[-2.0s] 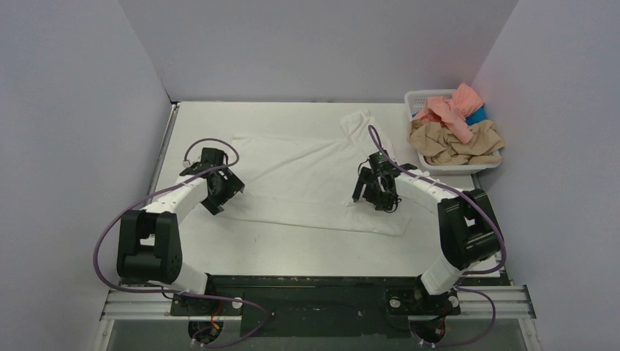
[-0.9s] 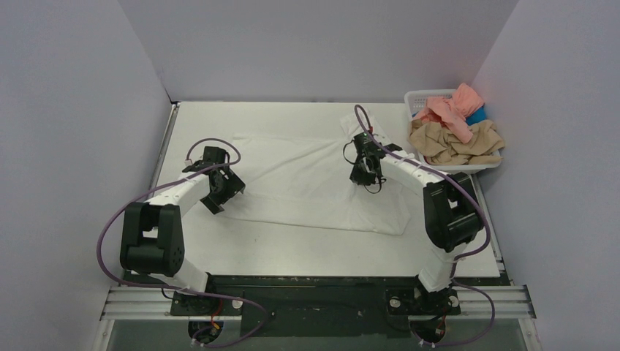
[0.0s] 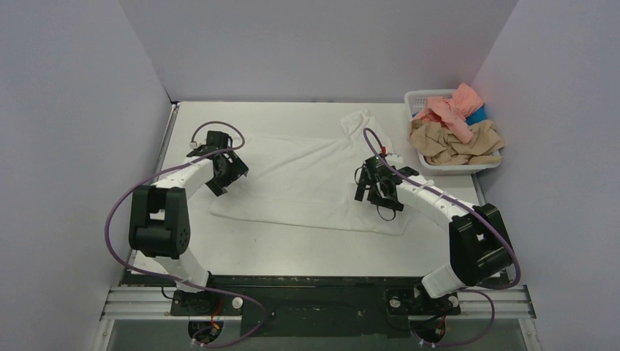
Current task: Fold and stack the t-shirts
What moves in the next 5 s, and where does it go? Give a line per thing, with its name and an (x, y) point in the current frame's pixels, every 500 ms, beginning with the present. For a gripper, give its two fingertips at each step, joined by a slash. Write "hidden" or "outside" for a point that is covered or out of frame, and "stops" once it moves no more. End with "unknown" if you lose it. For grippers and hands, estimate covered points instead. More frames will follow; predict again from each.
white t-shirt with blue and brown print: (314, 180) (312, 186) (312, 215) (312, 215) (312, 215) (312, 215) (312, 215) (312, 215) (311, 219) (309, 225) (307, 231)
robot's left gripper: (226, 191)/(244, 175) (223, 216)/(241, 199) (213, 241)/(231, 221) (201, 179)/(219, 161) (207, 176)/(223, 163) (210, 177)/(222, 167) (215, 176)/(220, 172) (224, 176)/(224, 176) (223, 185)/(223, 185) (214, 198)/(214, 198) (202, 205)/(202, 205)
robot's right gripper: (361, 198)/(387, 204) (367, 225)/(392, 232) (371, 239)/(396, 247) (354, 134)/(379, 142) (346, 120)/(366, 127) (343, 125)/(353, 130) (352, 133)/(354, 134) (353, 135)/(353, 135) (362, 152)/(362, 152) (369, 179)/(369, 179) (384, 196)/(384, 196)

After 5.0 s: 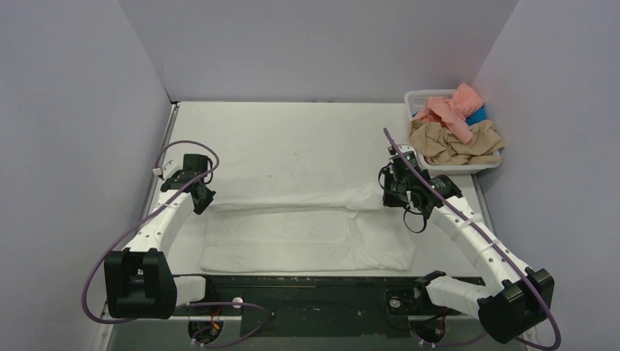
white t-shirt with blue and brown print: (307, 231) (306, 233) (308, 235) (309, 236) (309, 236) (297, 217) (309, 197) (307, 192) stops
robot's left gripper: (203, 205)/(203, 205) (202, 208)/(202, 208) (204, 228)/(204, 227) (191, 226)/(206, 204) (238, 227)/(261, 215) (240, 229)/(263, 217) (273, 238)/(292, 221) (289, 232)/(310, 216) (243, 244)/(266, 228) (251, 261)/(271, 252) (260, 260)/(263, 259)
robot's right gripper: (381, 195)/(381, 195) (391, 198)/(391, 198) (391, 223)/(391, 223) (380, 233)/(404, 240) (365, 236)/(386, 249) (367, 198)/(386, 214) (341, 117)/(354, 132) (326, 103)/(338, 118) (332, 112)/(356, 118) (326, 245)/(348, 242) (313, 271)/(329, 268)

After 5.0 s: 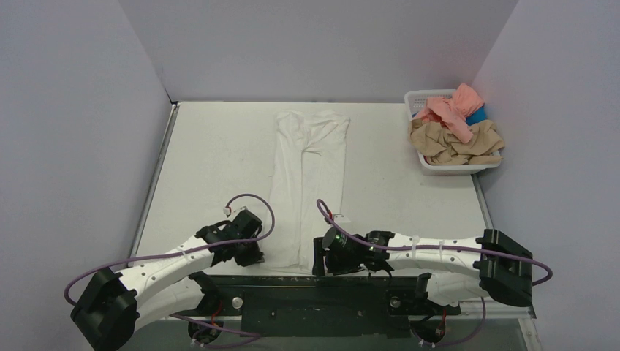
white t-shirt with blue and brown print: (307, 192) (307, 192) (307, 187) (307, 181) (307, 168) (307, 164) (307, 162) stops
robot's left gripper: (260, 260)/(263, 258) (260, 261)/(260, 261) (263, 262)/(263, 262) (267, 224)/(267, 224) (268, 175)/(268, 175) (274, 159)/(274, 159) (271, 157)/(275, 154) (247, 177)/(266, 164) (245, 212)/(264, 197) (246, 210)/(265, 195) (255, 208)/(270, 196)
robot's right gripper: (312, 270)/(329, 267) (323, 273)/(323, 273) (324, 276)/(324, 276) (324, 230)/(324, 230) (332, 182)/(332, 182) (335, 169)/(335, 169) (335, 163)/(341, 165) (325, 168)/(345, 171) (290, 177)/(309, 177) (287, 148)/(306, 150) (298, 132)/(319, 133)

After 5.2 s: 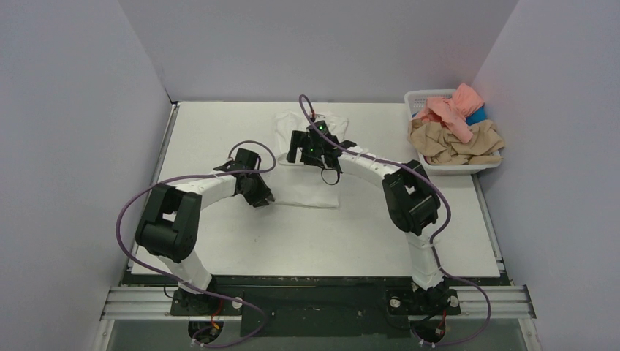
white t-shirt with blue and brown print: (307, 159) (307, 159) (307, 159) (307, 159) (306, 162) (304, 173) (301, 195) (303, 202) (303, 198) stops
robot's left gripper: (267, 203)/(273, 199) (271, 201)/(271, 201) (270, 201)/(270, 201) (270, 201)/(270, 201) (268, 203)/(268, 203) (263, 215)/(263, 215) (254, 239)/(254, 239) (256, 201)/(256, 201) (260, 169)/(260, 169) (265, 162)/(265, 162) (254, 163)/(271, 152)
robot's right gripper: (289, 155)/(309, 156) (283, 157)/(302, 160) (295, 119)/(313, 125) (327, 170)/(345, 176) (331, 201)/(335, 203) (332, 218)/(332, 218) (332, 245)/(332, 245) (339, 211)/(339, 211) (344, 180)/(344, 180) (343, 173)/(343, 173) (346, 160)/(363, 168)

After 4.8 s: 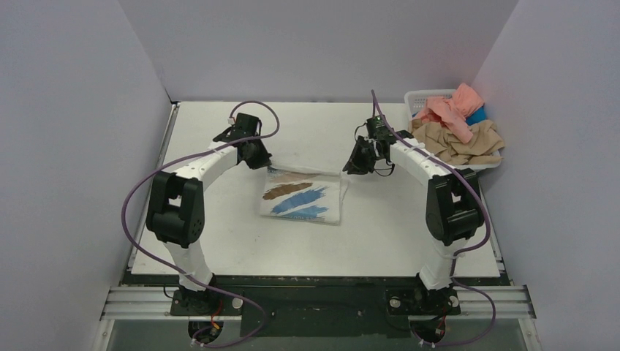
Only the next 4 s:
white t-shirt with blue and brown print: (303, 194) (302, 193) (302, 193) (296, 190) (270, 177) (229, 145) (211, 137) stops
robot's left gripper: (267, 163)/(269, 162) (251, 164)/(271, 153) (252, 183)/(270, 175) (272, 186)/(272, 186) (244, 166)/(244, 166) (193, 133)/(193, 133) (180, 131)/(180, 131) (155, 120)/(175, 108) (230, 182)/(254, 171)
robot's right gripper: (344, 169)/(346, 169) (342, 151)/(363, 160) (331, 176)/(353, 182) (344, 184)/(366, 191) (359, 182)/(382, 189) (371, 181)/(395, 187) (379, 185)/(403, 191) (388, 182)/(414, 191) (400, 199)/(426, 212)

